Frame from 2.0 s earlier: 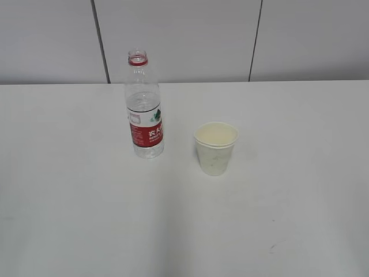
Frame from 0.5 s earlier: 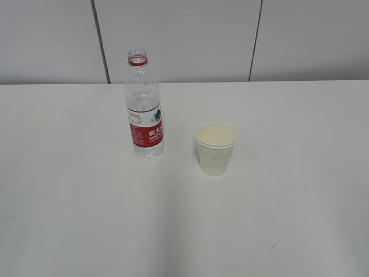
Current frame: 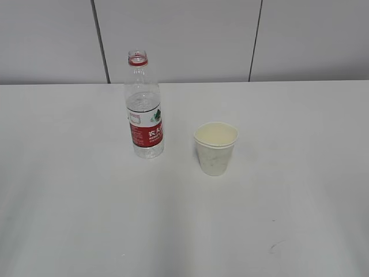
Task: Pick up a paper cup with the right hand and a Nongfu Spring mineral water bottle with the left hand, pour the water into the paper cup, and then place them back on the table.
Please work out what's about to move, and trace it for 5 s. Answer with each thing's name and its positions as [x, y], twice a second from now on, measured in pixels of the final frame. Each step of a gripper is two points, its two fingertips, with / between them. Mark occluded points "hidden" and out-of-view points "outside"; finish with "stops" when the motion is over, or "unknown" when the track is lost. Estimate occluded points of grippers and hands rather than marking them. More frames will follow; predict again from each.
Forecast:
robot's left gripper: outside outside outside outside/[12, 101] [2, 101]/[33, 106] [13, 104]/[43, 109] [41, 131]/[68, 136] [48, 131]/[74, 136] [48, 128]/[74, 133] [48, 128]/[74, 133] [52, 129]/[77, 134]
robot's right gripper: outside outside outside [368, 117]/outside [342, 124]/outside [313, 133]/[346, 121] [267, 172]/[291, 158] [241, 175]/[259, 157] [225, 162]/[240, 145] [214, 161]/[226, 142] [204, 156]/[218, 139]

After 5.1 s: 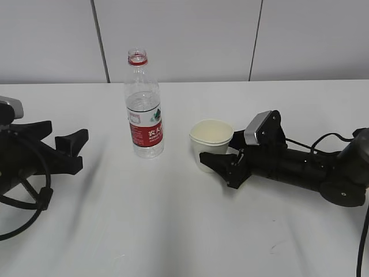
clear water bottle with red label: [144, 108] [144, 108] [144, 108] [148, 106] [151, 105] [150, 103] [148, 95] [145, 88] [143, 86] [145, 82] [146, 87]
white paper cup: [211, 145] [211, 145] [211, 145] [211, 145] [210, 146] [209, 146] [206, 141] [207, 138] stops
robot's left gripper: [56, 128]/[81, 134] [89, 130]/[110, 137] [117, 123]/[135, 131] [144, 114]/[162, 124] [146, 115]/[163, 124] [149, 117]/[161, 123] [143, 105]/[155, 114] [137, 90]/[148, 103] [134, 88]/[144, 103] [135, 80]/[143, 96] [137, 81]/[143, 98]
robot's right gripper: [204, 155]/[218, 139] [205, 153]/[217, 140] [205, 153]/[217, 140] [205, 153]/[217, 140] [205, 153]/[217, 140] [203, 154]/[213, 140] [201, 150]/[211, 135] [202, 146]/[212, 131] stops

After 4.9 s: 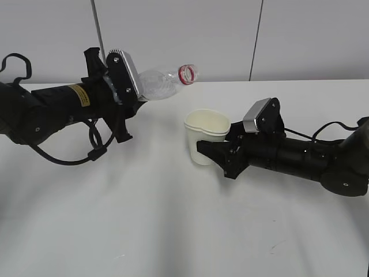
clear water bottle with red label: [146, 86] [148, 92] [148, 95] [148, 95] [148, 94] [149, 92] [149, 89] [149, 87] [148, 85] [148, 84] [137, 80]
white paper cup: [206, 136] [202, 139] [201, 141] [200, 145] [199, 146] [198, 146] [198, 147] [198, 147] [198, 147] [199, 146] [202, 138]
robot's left gripper: [137, 81]/[143, 97] [138, 85]/[142, 102] [140, 84]/[142, 101] [136, 82]/[137, 99] [136, 80]/[136, 97] [136, 72]/[136, 89] [136, 70]/[135, 87] [136, 67]/[136, 84] [137, 65]/[136, 82] [137, 65]/[136, 82] [121, 79]/[132, 93]
robot's right gripper: [201, 144]/[212, 131] [195, 146]/[207, 133] [196, 148]/[207, 135] [195, 151]/[206, 137] [194, 154]/[205, 139] [194, 154]/[204, 139] [193, 154]/[204, 139] [193, 154]/[204, 139] [193, 155]/[203, 140] [194, 155]/[204, 140] [195, 147]/[206, 132]

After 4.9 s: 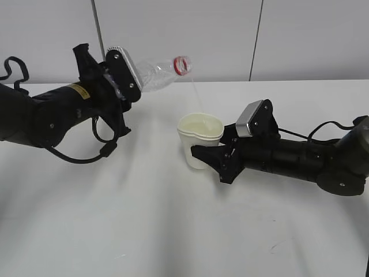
clear water bottle with red label: [140, 79] [121, 87] [119, 95] [133, 116] [134, 117] [137, 118] stops
white paper cup: [200, 140] [212, 123] [224, 113] [234, 123] [234, 131] stops
robot's left gripper: [125, 75]/[133, 90] [110, 100]/[126, 105] [121, 115]/[136, 117] [133, 132]/[147, 136] [132, 132]/[149, 137] [118, 143]/[141, 152] [53, 133]/[83, 138] [26, 126]/[56, 130] [36, 121]/[65, 124] [25, 124]/[52, 128] outside/[17, 137]
robot's right gripper: [195, 148]/[206, 134] [204, 129]/[217, 118] [216, 117]/[232, 108] [226, 128]/[242, 121] [223, 134]/[244, 125] [235, 157]/[260, 148] [280, 155]/[310, 153] [302, 136]/[331, 137] [300, 131]/[328, 131] [303, 125]/[333, 125] [317, 122]/[349, 120]

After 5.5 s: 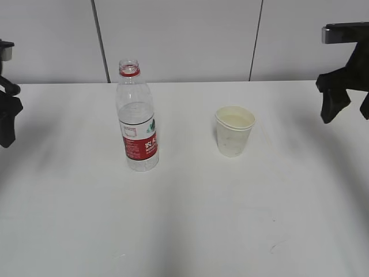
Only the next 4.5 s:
robot's left gripper: outside/[2, 138] outside outside outside outside outside outside stops
robot's right gripper: [329, 118]/[363, 114] [347, 115]/outside outside outside outside outside outside outside stops

